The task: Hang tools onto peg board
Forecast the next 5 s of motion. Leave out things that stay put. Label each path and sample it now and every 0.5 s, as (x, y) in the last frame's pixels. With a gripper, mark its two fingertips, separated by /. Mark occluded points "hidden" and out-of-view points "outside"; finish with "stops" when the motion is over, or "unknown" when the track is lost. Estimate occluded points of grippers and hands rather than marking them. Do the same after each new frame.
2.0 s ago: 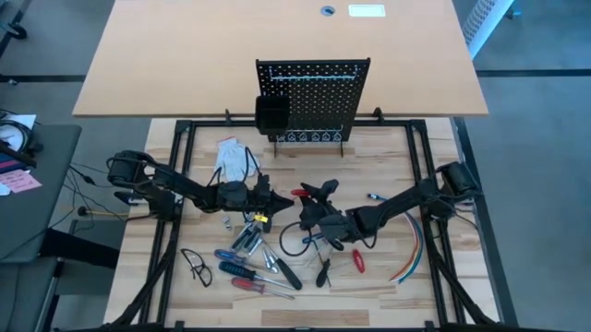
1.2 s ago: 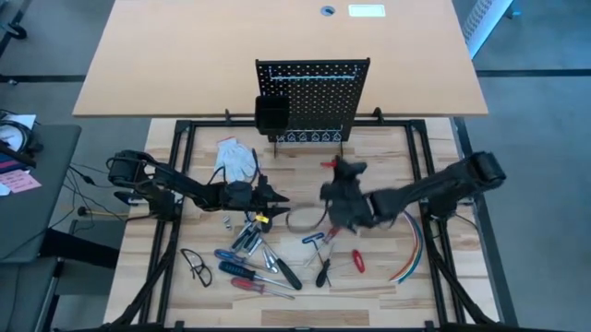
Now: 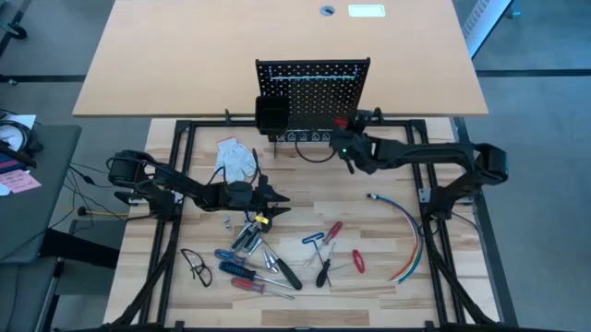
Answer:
red T-handle hex key: (341, 124) (339, 124) (342, 120) (341, 120) (343, 125) (341, 125) (339, 135) stops
red T-handle hex key: (355, 263) (355, 263) (355, 263) (355, 263) (355, 263) (355, 263) (355, 263) (355, 263) (355, 263) (354, 260) (358, 222)
robot's right gripper: (349, 124)/(351, 119) (346, 122)/(347, 118) (351, 117)/(353, 112) (347, 120)/(349, 115) (349, 125)/(351, 120) (346, 125)/(348, 120) (344, 130)/(346, 119) (346, 132)/(348, 121) (348, 198)/(350, 185) (359, 257)/(362, 243) (360, 218)/(365, 206)

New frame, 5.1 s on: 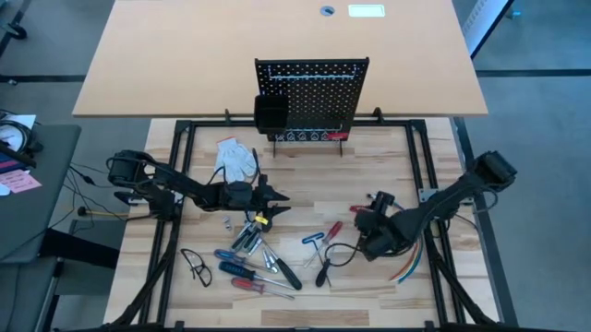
red T-handle hex key: (359, 212) hidden hidden hidden (323, 176) (322, 176) (319, 187) (323, 195) (321, 196) (319, 196) (317, 196)
robot's left gripper: (290, 200)/(291, 208) (290, 203)/(291, 211) (290, 203)/(290, 212) (290, 204)/(290, 212) (290, 204)/(290, 212) (290, 204)/(290, 212) (287, 190)/(289, 198) (300, 197)/(299, 206) (307, 190)/(308, 197) (302, 196)/(302, 197) (301, 198)/(301, 198)
robot's right gripper: (363, 218)/(367, 205) (364, 217)/(365, 202) (365, 215)/(364, 206) (359, 200)/(360, 196) (343, 168)/(344, 166) (317, 177)/(322, 169) (315, 186)/(317, 179) (313, 202)/(314, 195) (321, 216)/(322, 208) (319, 222)/(320, 214) (321, 213)/(324, 200)

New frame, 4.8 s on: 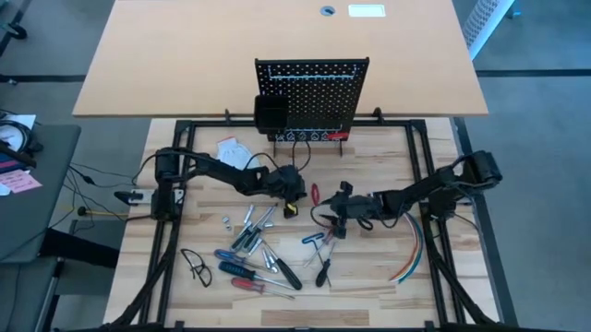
red T-handle hex key: (318, 196) (315, 196) (314, 188) (311, 186) (308, 184) (308, 186) (310, 188) (312, 193) (314, 195) stops
robot's left gripper: (302, 200)/(302, 200) (304, 196)/(304, 196) (303, 189)/(303, 189) (301, 187)/(301, 187) (298, 184)/(298, 184) (299, 187)/(299, 187) (301, 189)/(301, 189) (302, 191)/(302, 191) (300, 191)/(301, 198) (300, 200)/(300, 205) (302, 194)/(302, 204)
robot's right gripper: (320, 216)/(322, 203) (319, 207)/(324, 196) (316, 199)/(323, 189) (304, 199)/(311, 188) (308, 195)/(314, 185) (307, 191)/(315, 181) (304, 188)/(313, 178) (309, 184)/(313, 179) (313, 187)/(315, 184) (316, 195)/(317, 191) (310, 200)/(311, 196)

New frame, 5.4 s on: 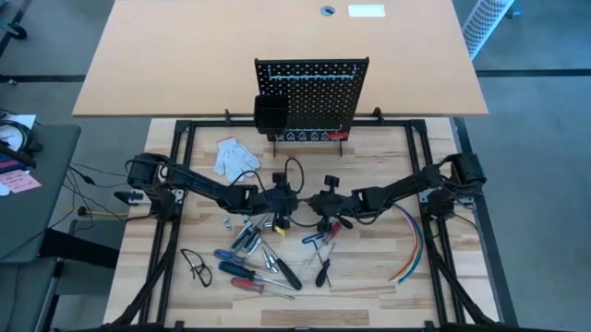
red T-handle hex key: (311, 200) (310, 201) (313, 199) (312, 195) (311, 195) (310, 195) (309, 195) (309, 195) (313, 203) (319, 214) (316, 235)
robot's left gripper: (300, 193)/(301, 200) (299, 198)/(299, 202) (302, 200)/(302, 201) (309, 202)/(309, 202) (309, 199)/(309, 199) (309, 201)/(309, 201) (309, 202)/(309, 202) (309, 201)/(309, 201) (309, 202)/(309, 202) (308, 202)/(309, 205) (307, 213)/(306, 215)
robot's right gripper: (310, 203)/(310, 199) (310, 203)/(310, 199) (317, 200)/(320, 190) (320, 211)/(324, 201) (310, 214)/(317, 197) (318, 205)/(325, 192) (316, 200)/(320, 187) (312, 199)/(316, 186) (314, 194)/(315, 190) (317, 193)/(317, 192) (328, 217)/(332, 204)

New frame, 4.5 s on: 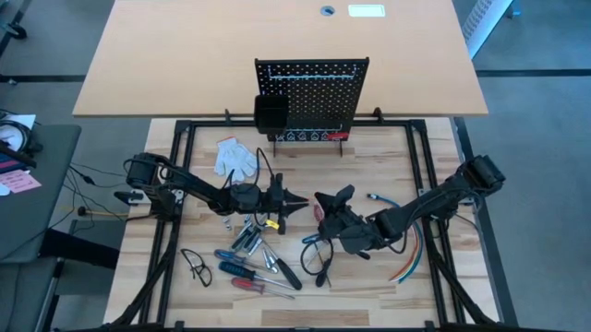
red T-handle hex key: (319, 214) (316, 235) (308, 229) (312, 221) (312, 221) (312, 223) (313, 225) (309, 200) (298, 148) stops
robot's left gripper: (308, 202)/(309, 205) (307, 213)/(306, 215) (305, 222)/(301, 232) (309, 219)/(306, 231) (311, 217)/(308, 229) (308, 213)/(305, 225) (308, 220)/(306, 226) (305, 207)/(305, 211) (304, 201)/(304, 201) (287, 189)/(287, 189) (261, 173)/(261, 173)
robot's right gripper: (317, 193)/(317, 192) (328, 217)/(332, 204) (326, 229)/(329, 214) (325, 229)/(328, 214) (325, 229)/(328, 214) (324, 229)/(327, 214) (324, 229)/(327, 214) (322, 223)/(326, 209) (316, 208)/(319, 194) (332, 215)/(335, 203) (310, 192)/(312, 187)

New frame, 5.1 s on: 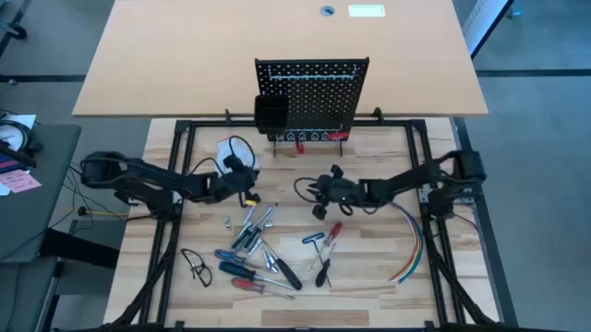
robot's left gripper: (260, 172)/(260, 172) (263, 161)/(267, 170) (268, 148)/(272, 156) stops
robot's right gripper: (306, 191)/(308, 188) (311, 210)/(311, 208) (311, 216)/(312, 214) stops

